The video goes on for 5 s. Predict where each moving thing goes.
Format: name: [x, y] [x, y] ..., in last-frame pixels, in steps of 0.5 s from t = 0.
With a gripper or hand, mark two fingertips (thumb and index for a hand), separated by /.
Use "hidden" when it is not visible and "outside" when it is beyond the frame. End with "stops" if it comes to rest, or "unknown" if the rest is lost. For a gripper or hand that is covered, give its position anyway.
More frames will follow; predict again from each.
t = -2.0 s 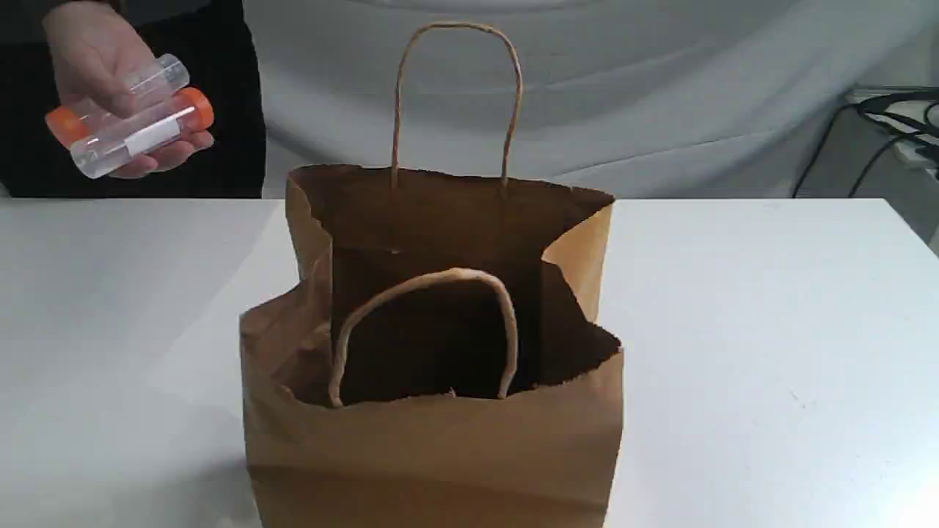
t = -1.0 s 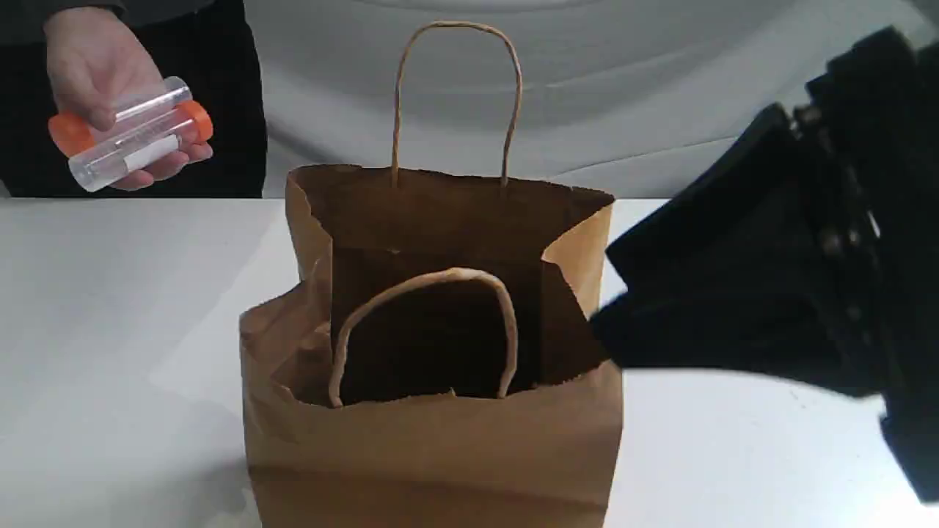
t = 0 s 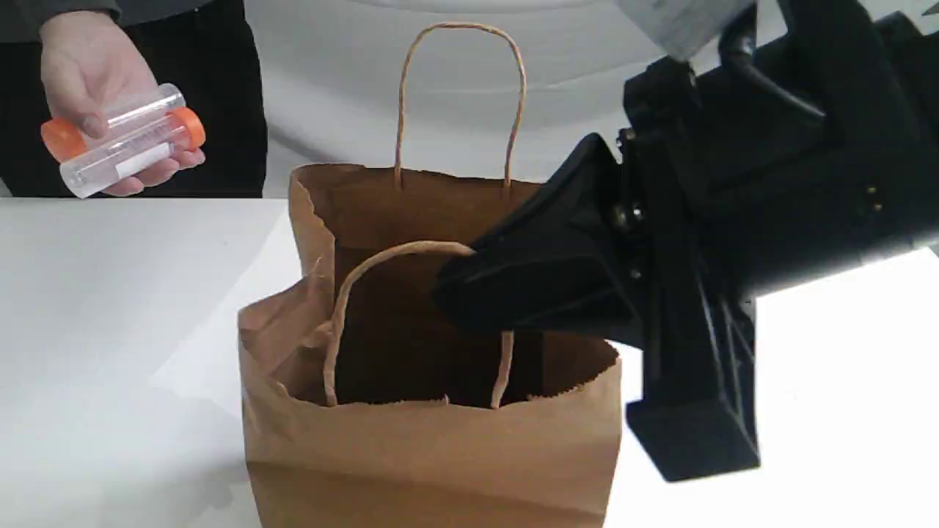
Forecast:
brown paper bag: [431, 368] [431, 370] [431, 370] [431, 372] [431, 379] [431, 386] [431, 390] [434, 384] [446, 353] [459, 327] [472, 323]
clear tube with orange cap: [132, 153] [136, 153] [131, 152] [138, 149] [163, 145] [187, 141] [207, 140] [210, 144] [220, 140] [254, 113] [366, 18]
clear tube with orange cap: [113, 122] [117, 122] [112, 122] [118, 120] [141, 114] [164, 109] [182, 110] [187, 115] [195, 111] [228, 87] [332, 3]
left gripper: outside outside outside [234, 60]/[248, 39] [282, 110]/[297, 91] [330, 160]/[345, 143] [369, 225]/[387, 210] [362, 214]/[379, 201] [330, 186]/[344, 171] [305, 162]/[317, 142] [310, 158]/[317, 124]
right gripper: [439, 301]/[453, 271] [443, 309]/[458, 279] [444, 307]/[459, 277] [443, 308]/[457, 279] [438, 317]/[453, 287] [434, 325]/[449, 296] [431, 330]/[446, 301] [433, 299]/[445, 271] [447, 145]/[447, 120] [458, 22]/[449, 0] outside
human hand: [97, 129]/[111, 191] [103, 129]/[116, 191] [95, 129]/[109, 190] [102, 127]/[117, 187] [128, 122]/[144, 180] [154, 117]/[171, 174] [174, 116]/[192, 173] [176, 123]/[192, 179] outside outside [333, 18]/[362, 57]

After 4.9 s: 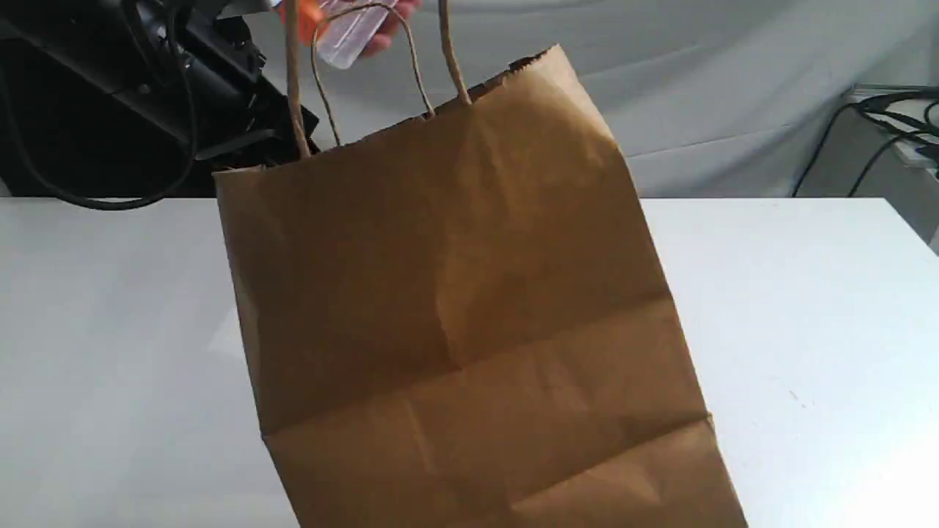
brown paper bag: [472, 323] [470, 323] [455, 317] [428, 276] [415, 264] [423, 318] stops
clear tube with orange cap: [362, 21] [378, 8] hidden hidden hidden hidden hidden hidden hidden hidden hidden
clear tube with orange cap: [332, 3] hidden hidden hidden [367, 276] hidden [381, 324] [380, 321] [380, 321] [380, 320] hidden
left gripper: [310, 158]/[317, 125] [310, 157]/[316, 122] [313, 148]/[319, 116] [317, 98]/[330, 78] [315, 85]/[329, 66] [333, 147]/[346, 131] [336, 150]/[349, 132] [349, 148]/[362, 132] [282, 97]/[296, 78] [233, 65]/[248, 44] [232, 63]/[246, 43]
right gripper: outside outside outside outside [449, 122]/[443, 88] [450, 176]/[445, 144] [456, 239]/[453, 210] [456, 239]/[453, 210] [456, 238]/[453, 208] [442, 235]/[484, 182] [449, 239]/[516, 172]
human hand: [326, 12]/[362, 53] [360, 41]/[362, 76] outside outside outside outside outside outside outside outside [219, 97]/[202, 113]

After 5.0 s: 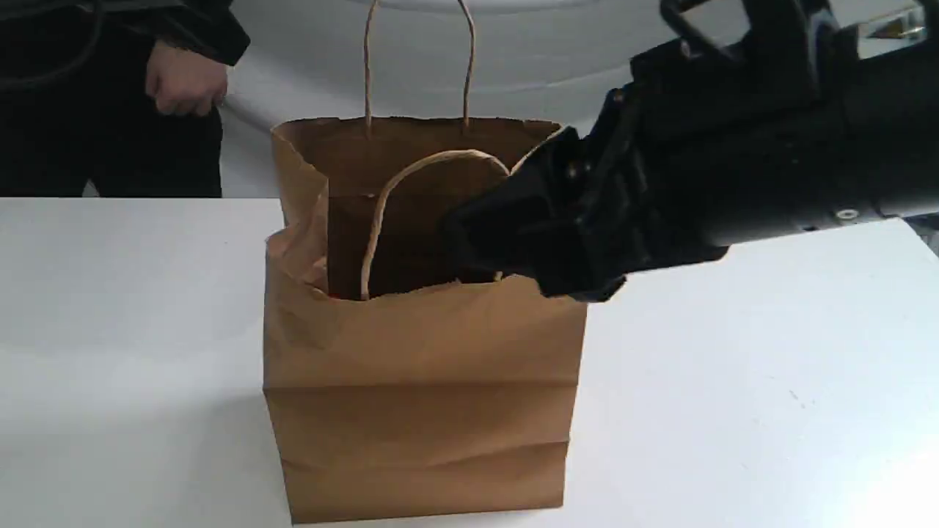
left gripper: [232, 63]/[246, 43] [160, 103]/[176, 78] outside outside outside outside outside outside outside outside outside
right gripper: [449, 239]/[516, 172] [688, 157]/[679, 114] [770, 15]/[767, 0] [792, 164]/[804, 129] [787, 179]/[798, 145] [781, 194]/[793, 160] [778, 199]/[790, 166] [778, 199]/[790, 165] [779, 198]/[791, 164] stops
human hand: [219, 97]/[202, 113] [136, 132]/[153, 151] [15, 114]/[35, 129] outside outside outside outside outside outside outside outside

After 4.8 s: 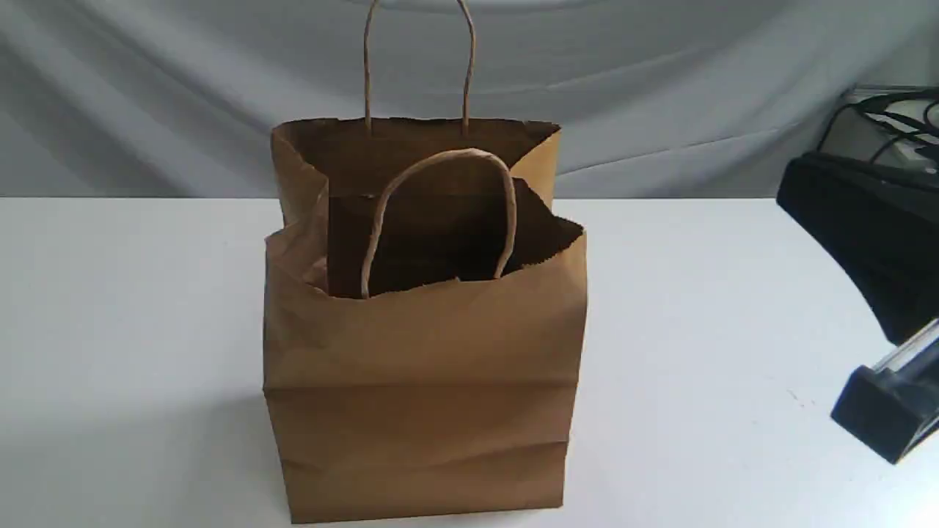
right gripper: [779, 198]/[791, 164] [794, 191]/[807, 157] [809, 184]/[822, 151] [822, 179]/[835, 145] outside outside outside outside outside outside outside

